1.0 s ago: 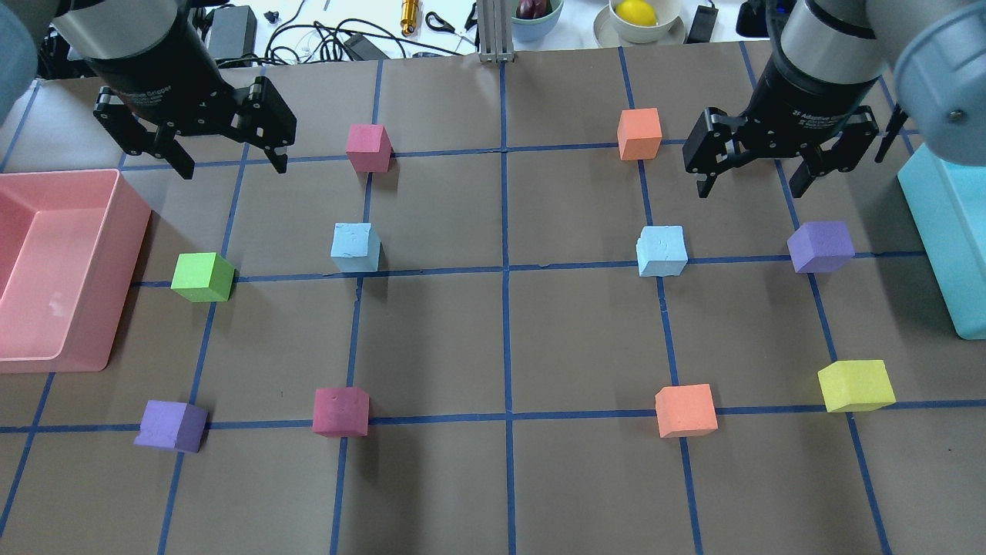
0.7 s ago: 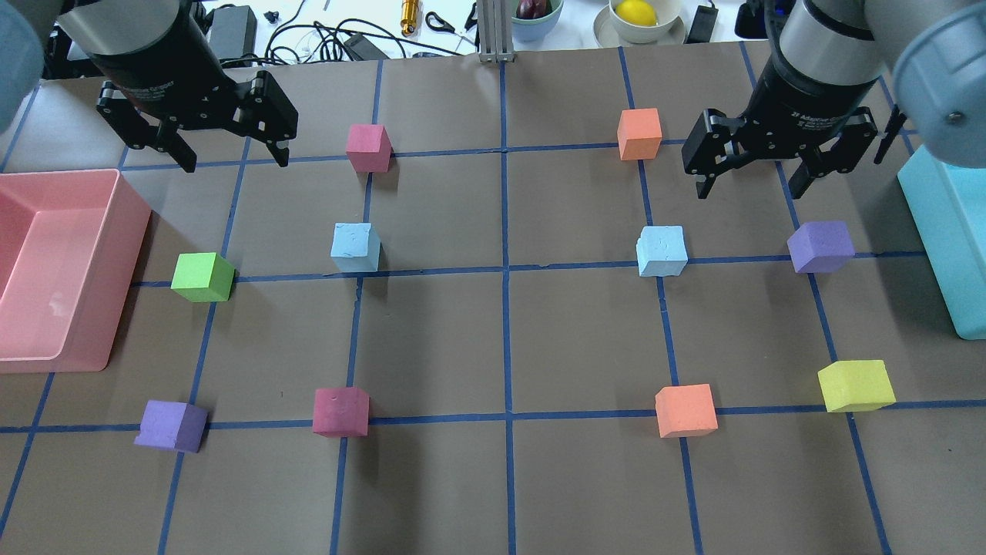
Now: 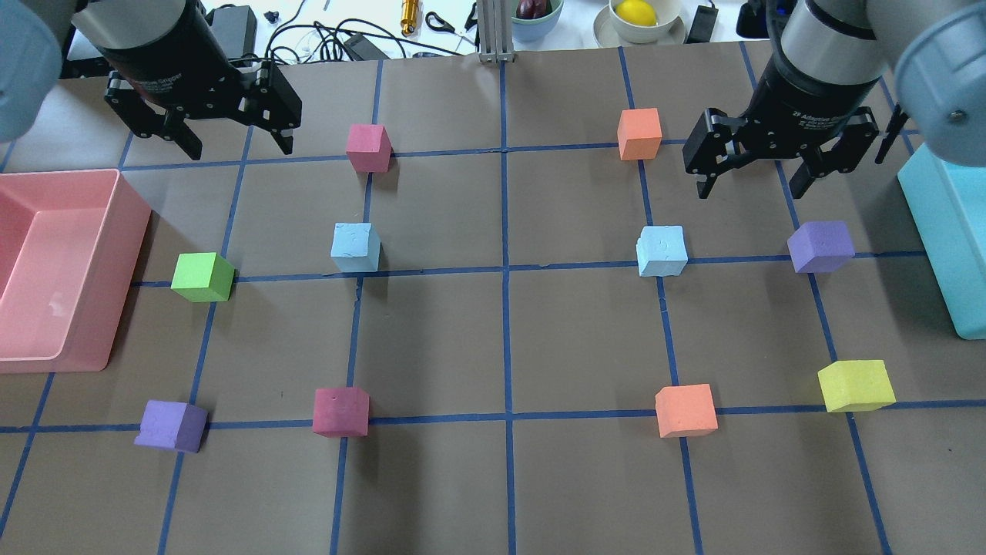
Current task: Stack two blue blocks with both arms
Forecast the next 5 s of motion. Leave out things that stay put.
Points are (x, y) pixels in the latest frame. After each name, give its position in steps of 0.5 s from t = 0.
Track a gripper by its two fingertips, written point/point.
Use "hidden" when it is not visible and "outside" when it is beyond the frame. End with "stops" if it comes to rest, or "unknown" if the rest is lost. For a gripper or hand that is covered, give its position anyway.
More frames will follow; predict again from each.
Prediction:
light blue block: (661, 251) (661, 251) (661, 251) (661, 251) (661, 251) (661, 251) (654, 252) (629, 253) (594, 270) (543, 311) (516, 332)
robot's left gripper: (207, 155)/(289, 149) (224, 166)/(302, 160) (290, 178)/(352, 171) (316, 218)/(372, 214) (324, 244)/(377, 239) (328, 253)/(380, 249) (331, 252)/(382, 248) (332, 250)/(383, 246) (334, 249)/(382, 245) (343, 247)/(373, 245) (341, 231)/(369, 229)
robot's right gripper: (703, 192)/(788, 193) (703, 211)/(788, 211) (700, 214)/(782, 214) (666, 198)/(733, 197) (645, 225)/(702, 223) (630, 249)/(684, 249) (634, 255)/(680, 254) (637, 252)/(668, 252) (557, 276)/(590, 277) (509, 323)/(542, 323) (499, 340)/(531, 340)

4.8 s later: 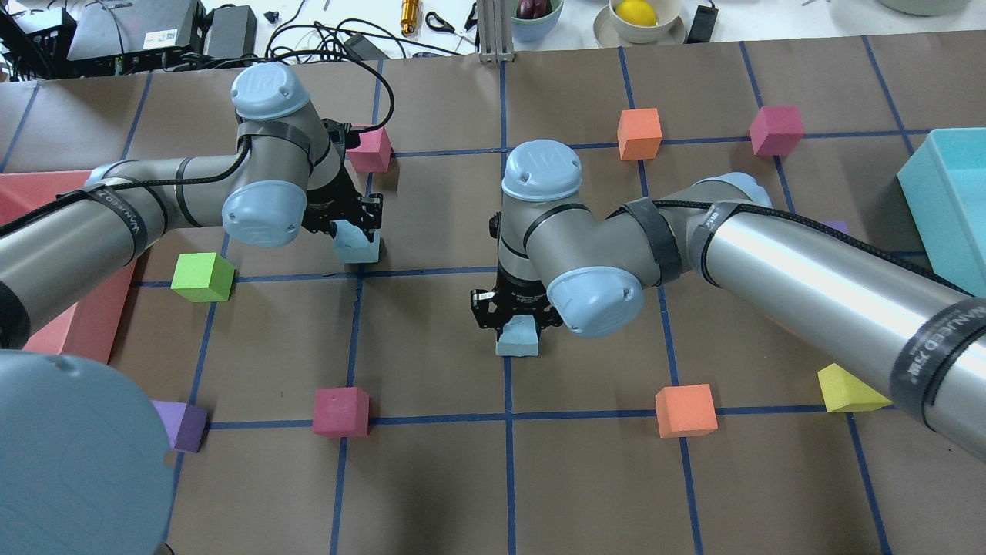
light blue block: (357, 239) (351, 233) (345, 226) (359, 234) (423, 276) (482, 313) (493, 315) (503, 317) stops
robot's left gripper: (342, 240)/(371, 238) (339, 225)/(368, 224) (331, 220)/(361, 218) (323, 235)/(356, 232) (399, 268)/(434, 265) (470, 310)/(505, 309) (492, 315)/(525, 315) (492, 323)/(524, 323) (478, 308)/(534, 307) (408, 247)/(475, 244) (275, 198)/(351, 195)
robot's right gripper: (504, 335)/(537, 335) (497, 343)/(528, 343) (483, 324)/(536, 324) (523, 254)/(585, 260) (626, 195)/(695, 197) (689, 188)/(767, 191) (698, 182)/(780, 185) stops

